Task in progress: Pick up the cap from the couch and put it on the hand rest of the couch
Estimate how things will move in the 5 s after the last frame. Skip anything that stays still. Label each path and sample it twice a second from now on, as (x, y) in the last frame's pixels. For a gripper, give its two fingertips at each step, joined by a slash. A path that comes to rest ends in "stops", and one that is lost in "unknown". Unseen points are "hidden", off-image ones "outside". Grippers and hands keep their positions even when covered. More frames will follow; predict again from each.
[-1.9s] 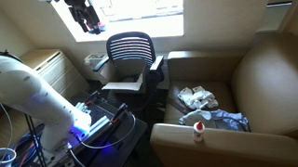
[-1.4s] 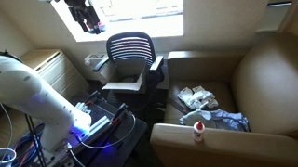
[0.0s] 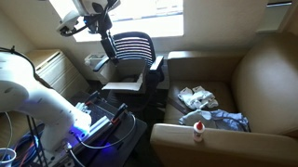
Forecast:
gripper: (117, 62)/(115, 51) (142, 68)/(144, 55) (146, 80)/(150, 66) (163, 77)/(171, 63) (166, 81)/(174, 67) (163, 86)/(171, 73) (175, 101)/(183, 90) (177, 104)/(185, 95) (181, 107)/(192, 99) (186, 108)/(197, 101) (184, 114)/(194, 106)

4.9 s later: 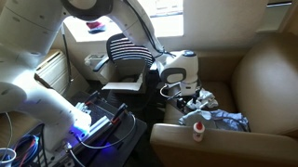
pale grey-green baseball cap: (200, 121) (200, 121) (200, 121) (200, 121) (200, 121) (200, 121) (200, 121) (205, 114) (206, 86) (210, 75) (214, 66)
gripper: (183, 111)/(193, 103) (186, 119)/(196, 111) (186, 118)/(196, 111) (186, 118)/(196, 111) (187, 121)/(198, 113) (188, 120)/(197, 114) (191, 119)/(194, 117) (203, 106)/(204, 106) (208, 71)/(209, 70) (198, 84)/(199, 83) (210, 54)/(211, 53)

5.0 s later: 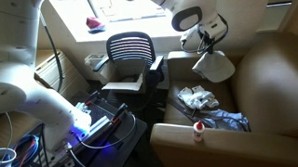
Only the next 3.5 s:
pale grey-green baseball cap: (214, 66) (205, 39) (199, 43) (192, 46) (186, 49) (181, 51) (186, 48) (184, 48)
gripper: (210, 54)/(211, 53) (204, 28)/(204, 27) (197, 29)/(196, 29) (176, 30)/(175, 29) (174, 42)/(174, 41) (180, 42)/(180, 42) (185, 37)/(184, 37) (176, 42)/(176, 42)

